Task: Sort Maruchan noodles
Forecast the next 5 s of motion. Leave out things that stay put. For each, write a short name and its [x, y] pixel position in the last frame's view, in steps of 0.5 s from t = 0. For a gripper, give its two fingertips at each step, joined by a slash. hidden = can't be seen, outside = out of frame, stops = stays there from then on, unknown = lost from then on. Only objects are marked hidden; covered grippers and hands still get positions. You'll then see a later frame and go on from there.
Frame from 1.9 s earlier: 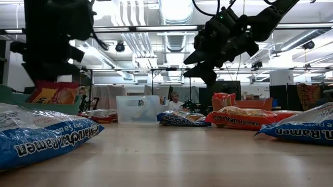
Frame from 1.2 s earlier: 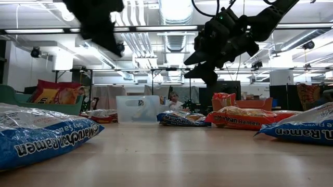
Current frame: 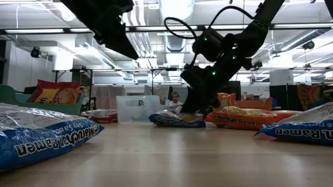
blue ramen packet: [177, 119] [173, 120] [172, 120] [172, 120] [169, 119] [166, 118] [163, 114] [164, 104] [165, 76] [152, 66] [146, 83]
robot's left gripper: [137, 58]/[137, 58] [143, 82]/[144, 82] [149, 105]/[150, 105] [146, 116]/[147, 117] [143, 121]/[144, 122] [143, 122]/[144, 123] [143, 120]/[144, 121] [143, 78]/[144, 78] [138, 45]/[138, 45] [131, 31]/[132, 30] [127, 26]/[128, 25]
robot's right gripper: [181, 115]/[181, 115] [187, 92]/[187, 92] [195, 90]/[199, 94] [189, 103]/[200, 111] [183, 106]/[194, 116] [166, 101]/[174, 116] [169, 112]/[170, 114] [169, 91]/[169, 92] [171, 60]/[171, 60] [155, 51]/[155, 51] [147, 84]/[147, 84]

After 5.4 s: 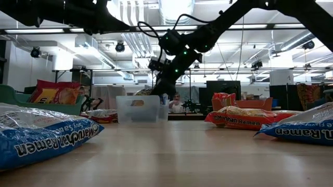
orange chicken ramen packet: [242, 118] [242, 118] [242, 118] [242, 118] [242, 118] [242, 118] [242, 119] [225, 119] [200, 119] stops
robot's left gripper: [128, 28]/[129, 28] [128, 52]/[129, 52] [136, 73]/[136, 73] [138, 67]/[138, 67] [140, 62]/[141, 62] [140, 63]/[140, 63] [141, 62]/[142, 62] [143, 62]/[143, 62] [154, 50]/[154, 49] [172, 63]/[173, 62] [184, 83]/[185, 82]
robot's right gripper: [152, 96]/[152, 96] [153, 90]/[154, 88] [153, 88]/[154, 88] [169, 73]/[169, 73] [189, 76]/[189, 76] [191, 78]/[191, 78] [237, 95]/[237, 95] [225, 112]/[225, 112] [223, 90]/[223, 90] [237, 93]/[240, 98] [240, 93]/[247, 102]

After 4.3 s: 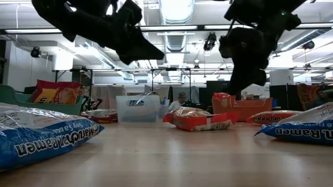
orange chicken ramen packet: [200, 119] [200, 119] [200, 119] [200, 119] [200, 119] [200, 118] [199, 117] [198, 116] [195, 115] stops
robot's left gripper: [163, 57]/[163, 56] [183, 75]/[183, 74] [184, 85]/[184, 84] [186, 87]/[186, 87] [181, 104]/[181, 104] [183, 119]/[184, 119] [182, 124]/[182, 125] stops
robot's right gripper: [231, 92]/[232, 94] [241, 91]/[247, 100] [235, 95]/[244, 103] [223, 88]/[231, 97] [213, 88]/[222, 97] [214, 89]/[222, 98] [214, 88]/[225, 101] [198, 105]/[207, 119] [184, 109]/[191, 122] [184, 107]/[190, 119] [184, 107]/[191, 119]

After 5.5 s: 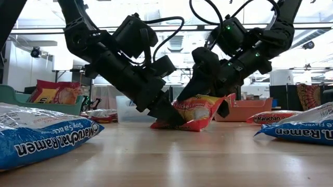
orange chicken ramen packet: [189, 113] [189, 113] [190, 108] [190, 104] [195, 100] [218, 98] [241, 97] [259, 96] [259, 98] [259, 100] [259, 102]
robot's left gripper: [182, 123]/[183, 124] [182, 123]/[183, 123] [182, 123]/[183, 123] [181, 116]/[182, 116] [163, 74]/[162, 74] [157, 47]/[157, 47] [154, 53]/[154, 53] stops
robot's right gripper: [178, 100]/[185, 113] [179, 101]/[185, 114] [180, 103]/[185, 113] [181, 106]/[182, 109] [188, 80]/[189, 82] [231, 60]/[232, 60] [252, 84]/[254, 84] [254, 100]/[256, 99] [254, 107]/[261, 104] [257, 97]/[266, 94] [253, 79]/[263, 77]

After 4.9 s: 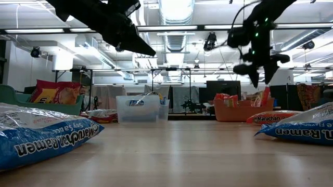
dark red ramen packet: [100, 116] [100, 116] [100, 116] [100, 116] [100, 116] [100, 116] [100, 116] [112, 92] [126, 62] [135, 64] [140, 88]
robot's left gripper: [154, 53]/[154, 54] [152, 54]/[153, 55] [137, 62]/[138, 62] [107, 89]/[108, 89] [103, 97]/[108, 97] [100, 110]/[108, 112] [101, 115]/[106, 116] [104, 108]/[104, 108] [118, 64]/[118, 64] [144, 21]/[144, 21] [148, 49]/[148, 49]
robot's right gripper: [256, 85]/[265, 83] [236, 62]/[243, 63] [230, 55]/[233, 60] [231, 57]/[233, 62] [233, 62]/[235, 66] [233, 62]/[235, 66] [233, 62]/[235, 66] [232, 62]/[235, 66] [232, 61]/[234, 65] [225, 42]/[224, 49] [219, 56]/[220, 64]

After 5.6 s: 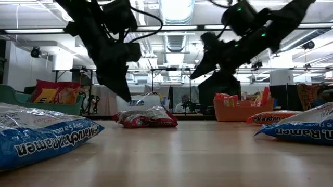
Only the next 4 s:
dark red ramen packet: [146, 117] [145, 117] [145, 116] [146, 113] [147, 102] [147, 94] [148, 92] [148, 96] [147, 118]
robot's left gripper: [129, 101]/[129, 101] [123, 116]/[123, 116] [122, 122]/[122, 122] [130, 119]/[130, 119] [132, 84]/[132, 84] [130, 48]/[130, 48] [140, 66]/[142, 63] [140, 76]/[148, 75] [152, 81]/[155, 82]
robot's right gripper: [190, 80]/[197, 88] [167, 98]/[174, 105] [153, 104]/[160, 111] [151, 106]/[153, 109] [151, 86]/[151, 86] [148, 68]/[148, 68] [149, 62]/[149, 62] stops

